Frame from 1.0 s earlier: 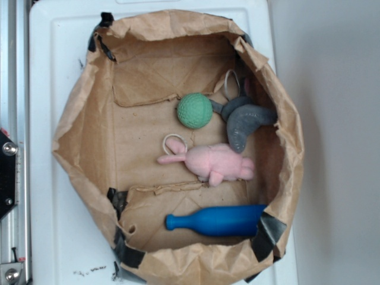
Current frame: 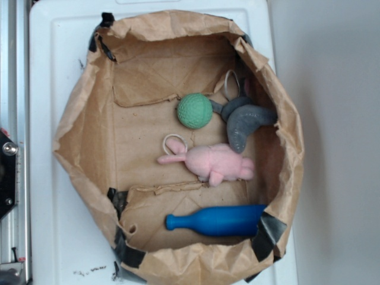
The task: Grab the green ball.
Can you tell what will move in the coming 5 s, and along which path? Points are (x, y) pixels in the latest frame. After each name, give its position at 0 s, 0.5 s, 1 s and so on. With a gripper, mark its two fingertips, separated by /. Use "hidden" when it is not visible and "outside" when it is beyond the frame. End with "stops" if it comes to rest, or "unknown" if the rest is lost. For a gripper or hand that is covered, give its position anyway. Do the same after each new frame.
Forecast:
robot's right gripper: outside outside (160, 91)/(178, 175) (196, 52)/(212, 115) (203, 58)/(219, 117) (204, 58)/(221, 117) (220, 74)/(237, 129) (223, 82)/(239, 133) (202, 86)/(215, 136) (189, 98)/(197, 130) (191, 99)/(199, 125)

